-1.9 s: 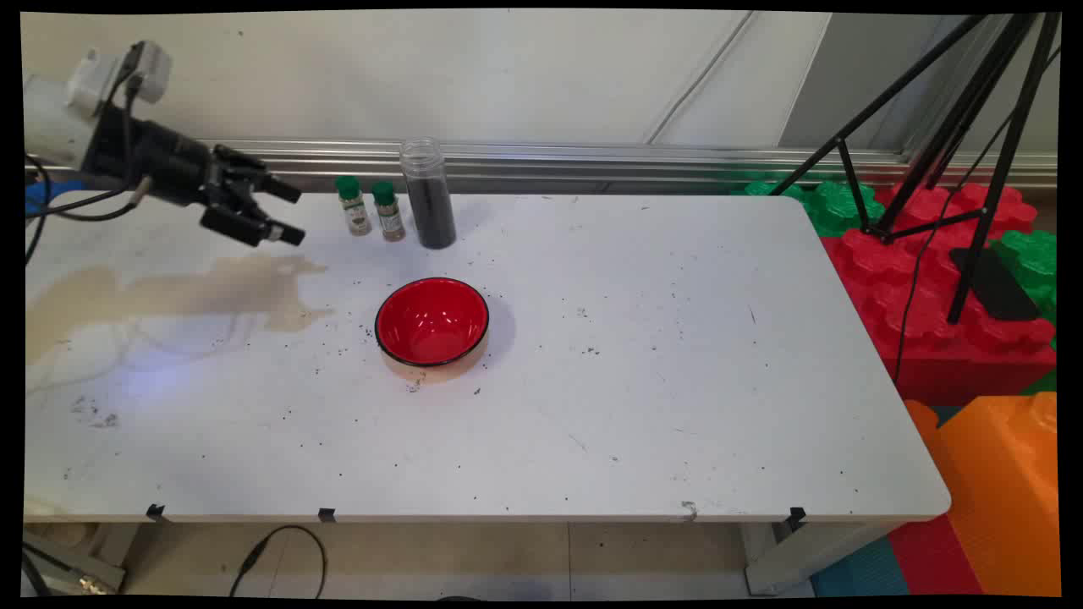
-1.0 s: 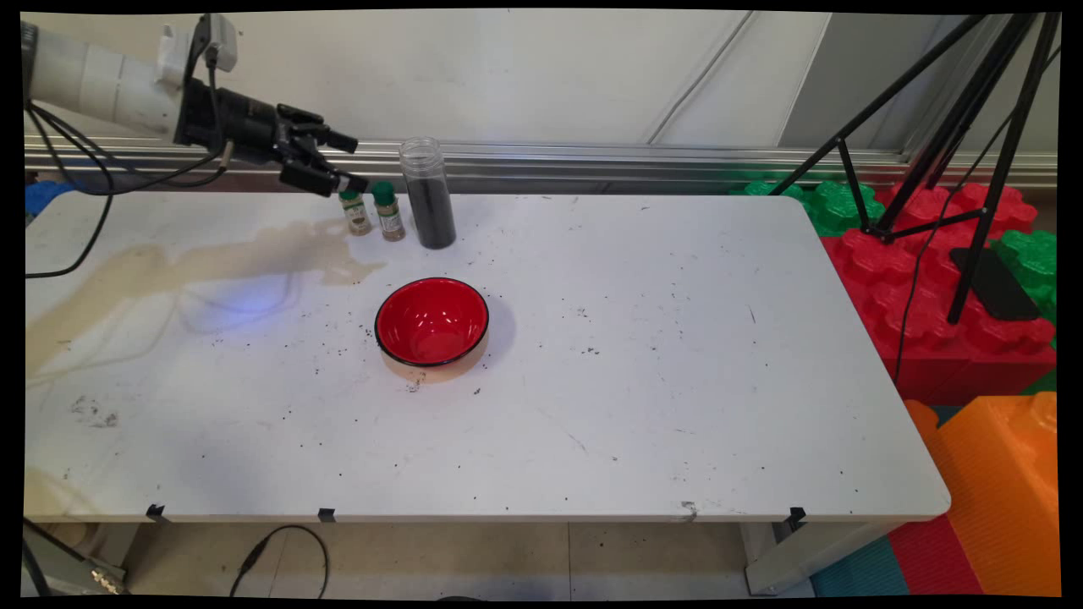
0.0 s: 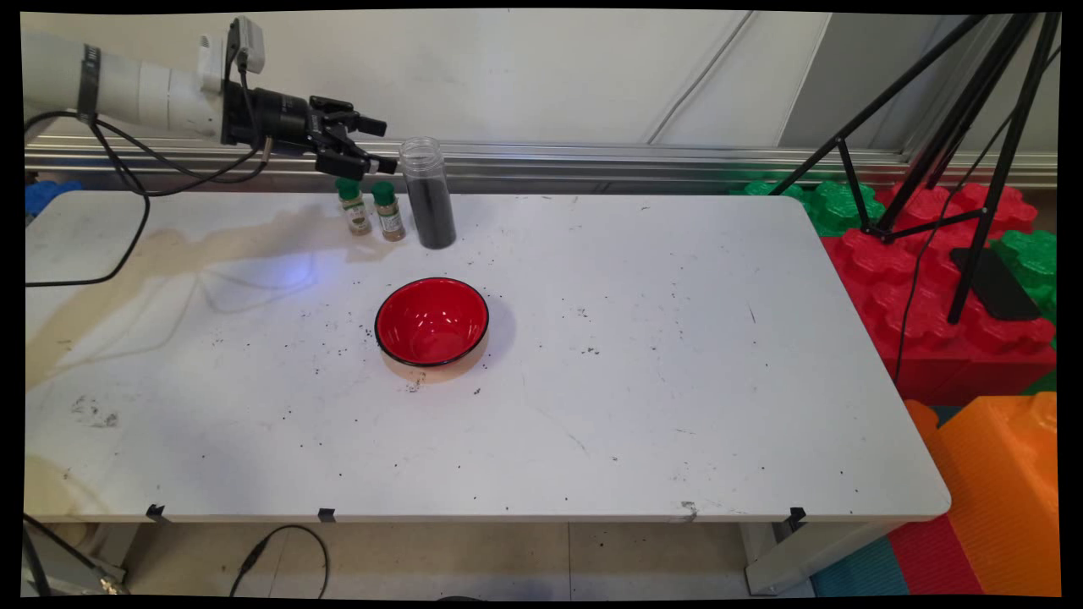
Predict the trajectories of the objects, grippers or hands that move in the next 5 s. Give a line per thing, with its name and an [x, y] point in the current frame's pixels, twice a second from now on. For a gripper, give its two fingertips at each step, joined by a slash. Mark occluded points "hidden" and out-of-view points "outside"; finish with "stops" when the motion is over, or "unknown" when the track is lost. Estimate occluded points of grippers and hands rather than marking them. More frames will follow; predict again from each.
clear jar of dark granules: [430, 195] [430, 195] [430, 195] [430, 195] [430, 195] [430, 195] [430, 195] [431, 195] [432, 187] [432, 171] [429, 151]
black two-finger gripper: [386, 129]/[396, 166] [397, 131]/[406, 169] [407, 137]/[414, 176] [416, 144]/[423, 182] [422, 150]/[428, 187] [427, 154]/[433, 192] [432, 162]/[437, 193] [434, 166]/[439, 193] [436, 160]/[440, 185] [436, 143]/[439, 169] [432, 121]/[437, 149]

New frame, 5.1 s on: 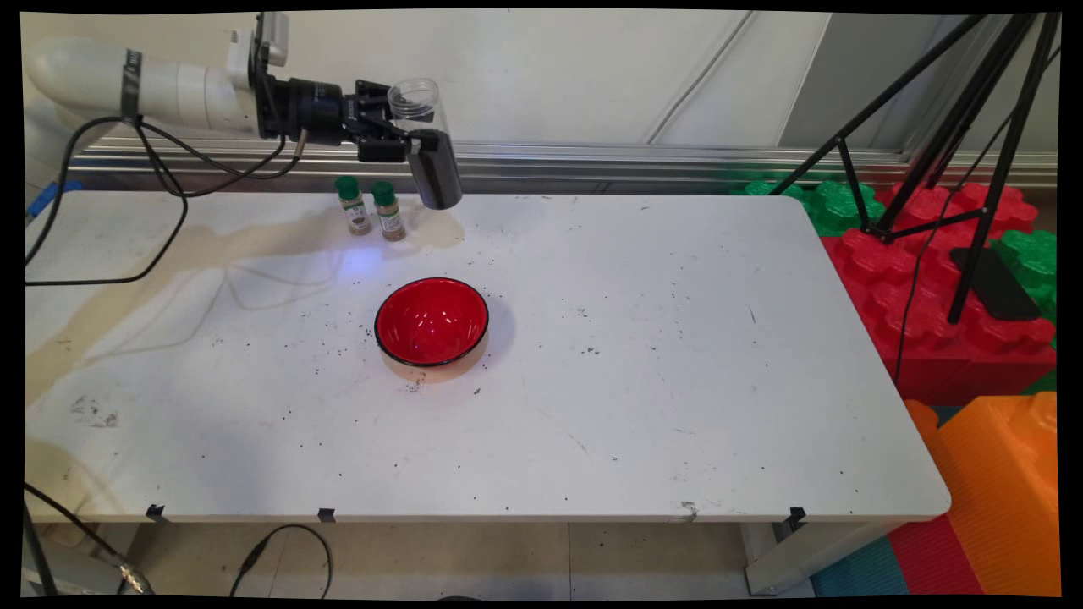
clear jar of dark granules: [428, 145] [428, 144] [436, 147] [443, 151] [439, 163] [436, 176] [433, 188] [432, 195] [430, 201] stops
black two-finger gripper: [431, 115]/[437, 144] [433, 112]/[438, 144] [443, 117]/[448, 153] [452, 123]/[457, 164] [450, 138]/[452, 185] [449, 152]/[446, 200] [448, 166]/[442, 212] [448, 178]/[442, 218] [448, 191]/[442, 225] [447, 201]/[440, 230] [445, 207]/[439, 233]

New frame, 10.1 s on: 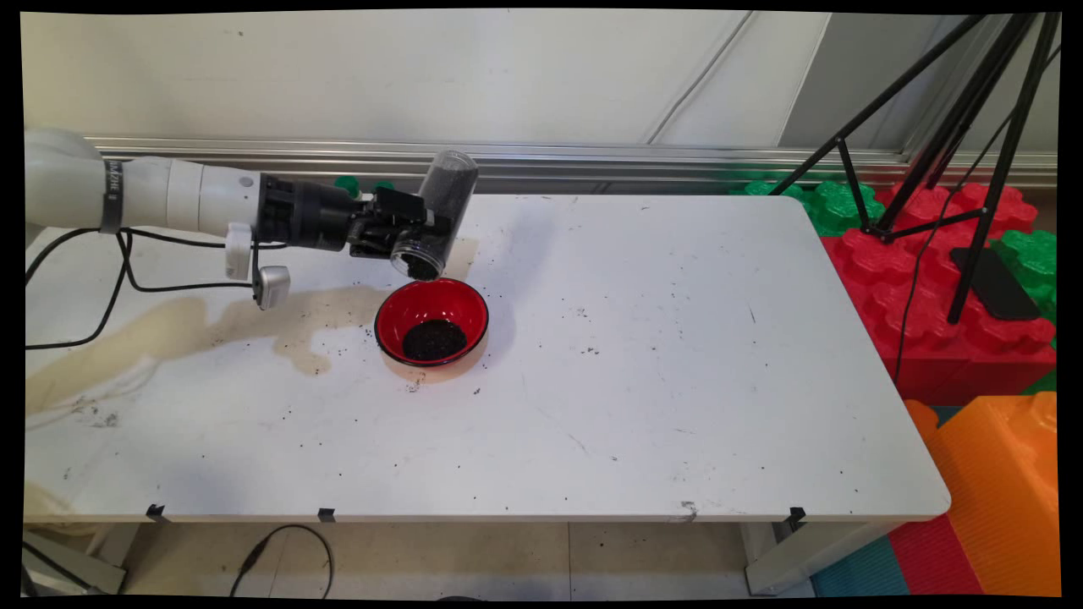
clear jar of dark granules: [437, 215] [435, 220] [433, 217] [430, 205] [433, 184] [435, 163] [440, 154] [444, 144] [446, 141] [446, 147] [452, 160]
black two-finger gripper: [452, 220]/[445, 240] [450, 219]/[443, 246] [448, 210]/[440, 247] [447, 189]/[437, 235] [448, 162]/[442, 207] [449, 136]/[447, 180] [449, 124]/[452, 162] [450, 112]/[457, 144] [448, 111]/[460, 134] [447, 122]/[462, 138] [452, 135]/[468, 150]

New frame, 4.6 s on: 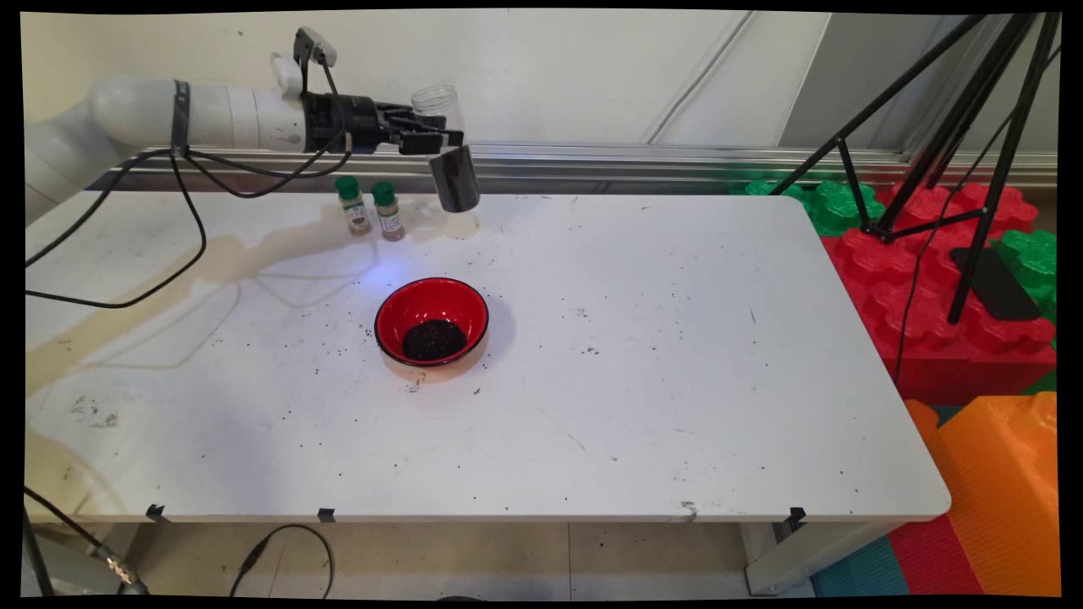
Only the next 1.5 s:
clear jar of dark granules: [447, 149] [453, 163] [456, 171] [459, 179]
black two-finger gripper: [447, 124]/[462, 139] [453, 138]/[470, 153] [456, 147]/[473, 164] [459, 156]/[476, 174]

